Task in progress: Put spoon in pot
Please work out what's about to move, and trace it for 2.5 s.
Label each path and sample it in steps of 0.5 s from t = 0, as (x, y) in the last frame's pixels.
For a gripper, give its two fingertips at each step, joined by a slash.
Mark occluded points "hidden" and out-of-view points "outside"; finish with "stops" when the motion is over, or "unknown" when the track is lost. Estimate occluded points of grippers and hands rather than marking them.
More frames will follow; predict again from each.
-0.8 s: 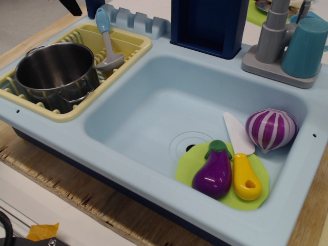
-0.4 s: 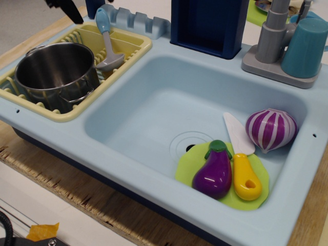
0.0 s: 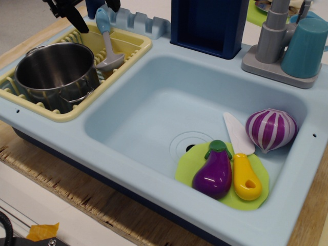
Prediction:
gray spoon with blue handle: (108, 42) (107, 40) (109, 32) (104, 24) (79, 16) (54, 19)
black robot gripper: (85, 32)/(116, 11) (91, 38)/(115, 24) (93, 30)/(110, 19) (83, 21)/(98, 12) (52, 11)/(67, 4) (23, 12)/(39, 3)

